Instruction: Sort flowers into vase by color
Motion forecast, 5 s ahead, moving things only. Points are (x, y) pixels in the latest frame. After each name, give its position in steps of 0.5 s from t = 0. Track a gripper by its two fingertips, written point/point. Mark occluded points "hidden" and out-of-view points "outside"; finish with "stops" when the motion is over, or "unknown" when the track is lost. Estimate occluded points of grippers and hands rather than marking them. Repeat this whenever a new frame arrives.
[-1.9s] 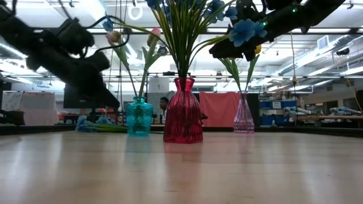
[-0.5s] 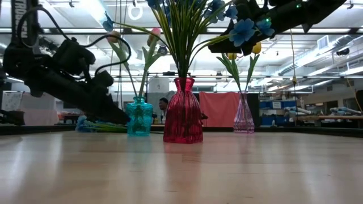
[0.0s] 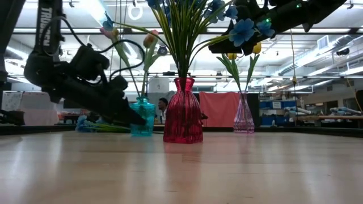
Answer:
teal glass vase: (142, 117) (144, 117) (154, 109) (173, 99) (181, 104) (186, 115) (186, 117) hidden hidden hidden hidden
pink tulips: (134, 67) (140, 67) (143, 62) (159, 55) (164, 57) (167, 66) (171, 70) (173, 72) stops
blue flower bunch: (108, 125) (108, 125) (108, 125) (108, 125) (108, 125) (108, 125) (108, 125) (108, 125) (108, 125) (103, 124) (95, 123)
robot's left gripper: (141, 127)/(145, 124) (150, 130)/(153, 127) (159, 120)/(163, 115) (179, 107)/(184, 106) (187, 106)/(194, 105) (188, 118)/(195, 118) (187, 119)/(195, 120) (175, 107)/(183, 107) (143, 123)/(145, 128) (132, 133)/(133, 136) (128, 138)/(126, 139)
robot's right gripper: (210, 48)/(212, 51) (210, 49)/(213, 52) (214, 58)/(217, 62) (221, 68)/(224, 71) (220, 62)/(223, 66) (221, 60)/(223, 65) (221, 59)/(223, 64) (221, 59)/(223, 64) (220, 58)/(223, 63) (221, 53)/(223, 58) (221, 51)/(223, 57)

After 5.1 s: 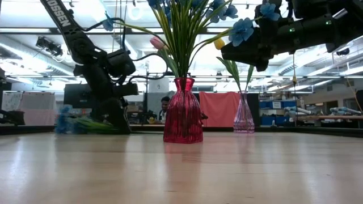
blue flower bunch: (94, 123) (98, 106) (117, 66) (133, 33) (147, 29) (152, 30) (153, 31) (159, 17) (166, 8) (173, 13) (179, 7)
robot's left gripper: (127, 137)/(126, 138) (137, 97)/(137, 97) (154, 45)/(154, 44) (168, 12)/(169, 11) (176, 2)/(176, 1) (185, 6)/(185, 5) (185, 7)/(185, 7) outside outside outside outside
robot's right gripper: (221, 50)/(223, 57) (223, 47)/(225, 53) (221, 28)/(224, 33) outside outside outside outside outside outside outside outside

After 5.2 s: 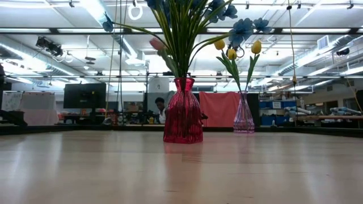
blue flower bunch: (181, 3) hidden hidden hidden hidden hidden hidden hidden (66, 2) (69, 12) (75, 22)
robot's left gripper: outside outside outside outside outside outside outside outside outside outside (90, 32)/(85, 29)
robot's right gripper: outside outside outside outside outside outside outside (281, 27)/(267, 47) (259, 83)/(249, 96) (230, 102)/(227, 111) (215, 112)/(215, 119)

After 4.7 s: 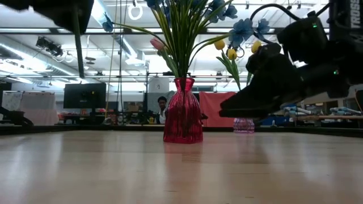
blue flower bunch: (74, 17) (75, 25) (80, 25) (84, 25) (96, 24) (121, 22) (132, 23) (139, 24) (128, 18) (132, 10) (124, 16)
red glass vase: (183, 113) (183, 113) (183, 113) (183, 113) (183, 113) (183, 113) (183, 113) (183, 113) (173, 112) (173, 112) (164, 112)
blue flower bunch: (190, 40) (190, 40) (190, 40) (190, 40) (190, 40) (190, 40) (190, 40) (190, 40) (185, 39) (188, 39) (170, 38)
blue flower bunch: (176, 42) (176, 42) (176, 42) (176, 42) (176, 42) (176, 42) (176, 42) (176, 42) (164, 42) (158, 42) (151, 43)
robot's left gripper: outside (93, 42)/(88, 40) (109, 43)/(107, 42) (106, 40)/(104, 39) (112, 44)/(110, 43) (137, 31)/(135, 31) (151, 25)/(150, 25) (159, 34)/(159, 35) (149, 30)/(148, 30) (138, 7)/(137, 7) (135, 17)/(133, 16)
robot's right gripper: (222, 107)/(220, 114) (213, 109)/(214, 117) (213, 108)/(214, 116) (212, 102)/(212, 112) (208, 93)/(211, 104) (207, 90)/(210, 101) (207, 89)/(210, 100) (206, 88)/(209, 100) (213, 108)/(212, 119) (192, 113)/(192, 119) (181, 110)/(187, 113)

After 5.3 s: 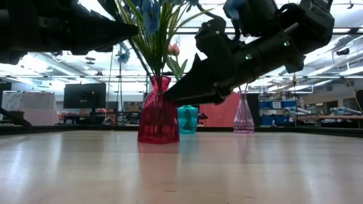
blue flower bunch: (120, 20) (108, 28) (115, 31) (111, 31) (104, 31) (113, 31) (106, 32) (99, 34) (86, 30) (70, 22) (78, 20)
red glass vase: (159, 112) (157, 112) (152, 112) stops
blue flower bunch: (159, 37) (147, 38) (133, 39) (133, 39) (133, 39) (133, 39) (132, 39) (130, 39) (129, 39) stops
blue flower bunch: (147, 44) (148, 45) (149, 45) (149, 45) (147, 46) (145, 46) (153, 46) (161, 46) (165, 46) (168, 46) (169, 46)
robot's left gripper: (136, 28)/(135, 28) (126, 57)/(125, 57) (137, 69)/(136, 70) (134, 67)/(133, 67) (114, 39)/(112, 38) (134, 60)/(133, 60) (135, 78)/(134, 79) (119, 71)/(118, 72) (134, 77)/(133, 78) (83, 29)/(81, 28) outside
robot's right gripper: (166, 96)/(173, 102) (174, 111)/(175, 117) (172, 98)/(170, 108) (181, 111)/(179, 119) (170, 103)/(170, 110) (167, 99)/(168, 106) (174, 96)/(170, 107) (177, 116)/(178, 121) (169, 96)/(169, 105) (180, 100)/(182, 108) (191, 95)/(193, 106)

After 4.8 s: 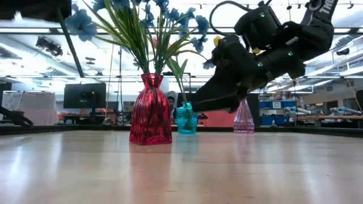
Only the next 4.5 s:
blue flower bunch: (60, 18) (106, 24) (109, 31) (99, 28) (113, 11) (135, 16) (142, 25) (146, 32) (149, 39) (153, 45)
blue flower bunch: (127, 41) (129, 41) (130, 42) (129, 42) (131, 42) (138, 44) (150, 48) (154, 49) (157, 49) (160, 50)
robot's left gripper: outside (122, 34)/(120, 35) (130, 61)/(129, 63) (116, 63)/(114, 64) outside (154, 30)/(154, 30) (156, 55)/(157, 55) (158, 78)/(158, 78) (157, 68)/(157, 67) (151, 73)/(150, 73)
robot's right gripper: (192, 100)/(193, 109) (188, 83)/(188, 97) (194, 89)/(193, 103) stops

